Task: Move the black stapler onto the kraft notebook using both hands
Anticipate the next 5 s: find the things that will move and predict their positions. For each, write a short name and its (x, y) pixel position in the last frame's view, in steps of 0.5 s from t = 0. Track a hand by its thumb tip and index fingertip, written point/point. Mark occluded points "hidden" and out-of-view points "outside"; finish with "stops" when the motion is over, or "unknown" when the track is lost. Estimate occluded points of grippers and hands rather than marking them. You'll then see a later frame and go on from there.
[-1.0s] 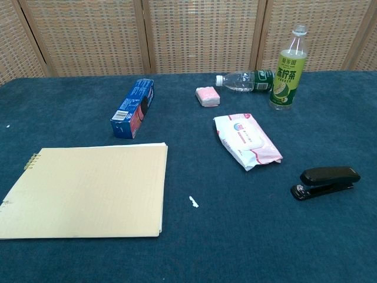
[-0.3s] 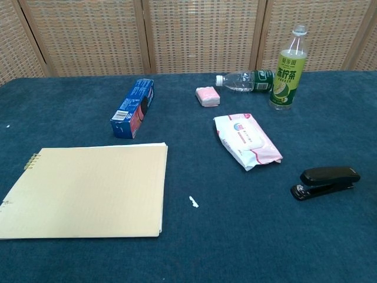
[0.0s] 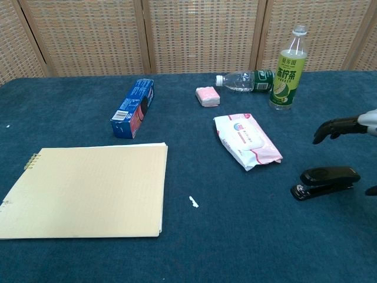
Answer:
black stapler: (326, 182) (326, 182) (324, 180) (315, 171) (274, 155) (237, 166) (220, 177) (217, 179) stops
right robot hand: (366, 193)/(315, 142) (320, 199)/(293, 170) (316, 195)/(300, 174) (307, 186)/(291, 164) (266, 169)/(248, 147) (228, 181)/(210, 156) (222, 201)/(190, 164) (234, 195)/(187, 144) (300, 161)/(249, 97) outside outside

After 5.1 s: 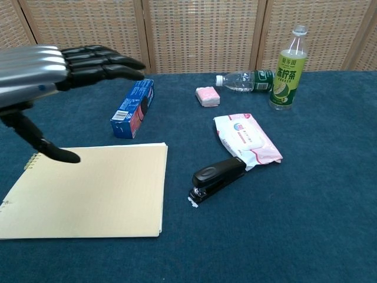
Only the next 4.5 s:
black stapler: (217, 179) (217, 179) (219, 179) (219, 179) (213, 181) (209, 172) (183, 156) (122, 157) (82, 182) (74, 190)
left robot hand: (78, 159)/(143, 77) (182, 165)/(250, 142) (188, 182)/(253, 189) (193, 178)/(250, 183) (197, 183)/(246, 186) (199, 177)/(238, 174) (173, 164)/(203, 155) (109, 166)/(137, 156) (70, 185)/(109, 176) (67, 168)/(122, 135)

